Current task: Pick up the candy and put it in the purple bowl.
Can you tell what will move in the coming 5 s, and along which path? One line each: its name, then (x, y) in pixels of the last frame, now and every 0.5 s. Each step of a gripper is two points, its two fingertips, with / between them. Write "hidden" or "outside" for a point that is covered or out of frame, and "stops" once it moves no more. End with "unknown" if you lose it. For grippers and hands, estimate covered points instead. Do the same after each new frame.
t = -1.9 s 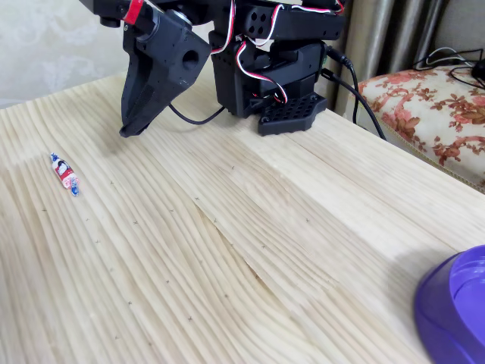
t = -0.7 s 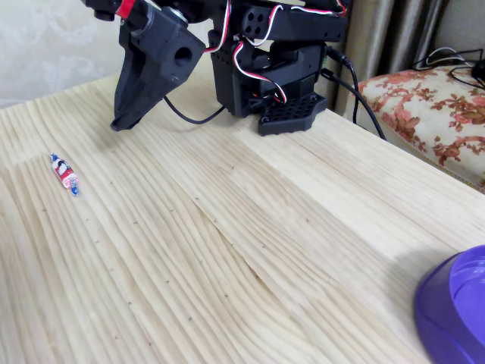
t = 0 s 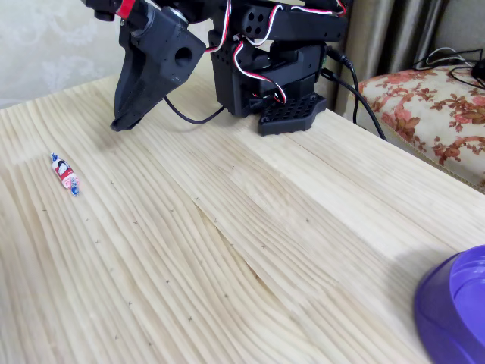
black gripper: (112, 127)/(117, 130) (112, 127)/(117, 130) (111, 125)/(116, 128) (108, 116)/(112, 120) (77, 69)/(82, 73) (56, 69)/(61, 75) (38, 82)/(43, 91) (33, 101)/(50, 103) (30, 121)/(64, 115) (29, 142)/(75, 129) (34, 168)/(77, 155)

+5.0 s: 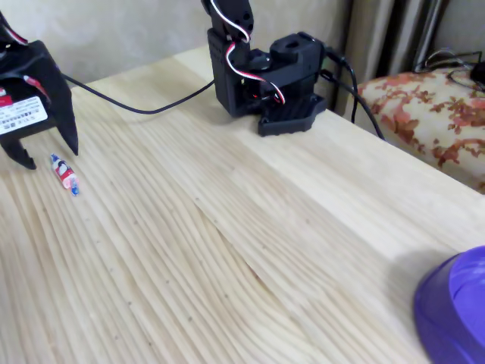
wrapped candy: (65, 174) (65, 174) (65, 174) (65, 174) (65, 172) (69, 139) (89, 99) (181, 70) (307, 67) hidden hidden
black gripper: (34, 168)/(77, 155) (40, 172)/(78, 161) (46, 175)/(79, 168) (51, 177)/(79, 172) (55, 170)/(76, 170) (60, 137)/(83, 141) (77, 99)/(105, 105) (158, 77)/(190, 74) (276, 81)/(305, 73) outside outside

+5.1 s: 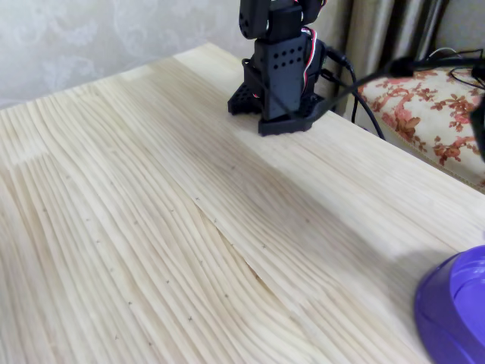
black gripper: outside outside outside outside outside (241, 65)/(250, 70) (156, 55)/(163, 60) (98, 72)/(104, 77) (97, 112)/(103, 116) (102, 128)/(107, 132) (103, 131)/(108, 134)

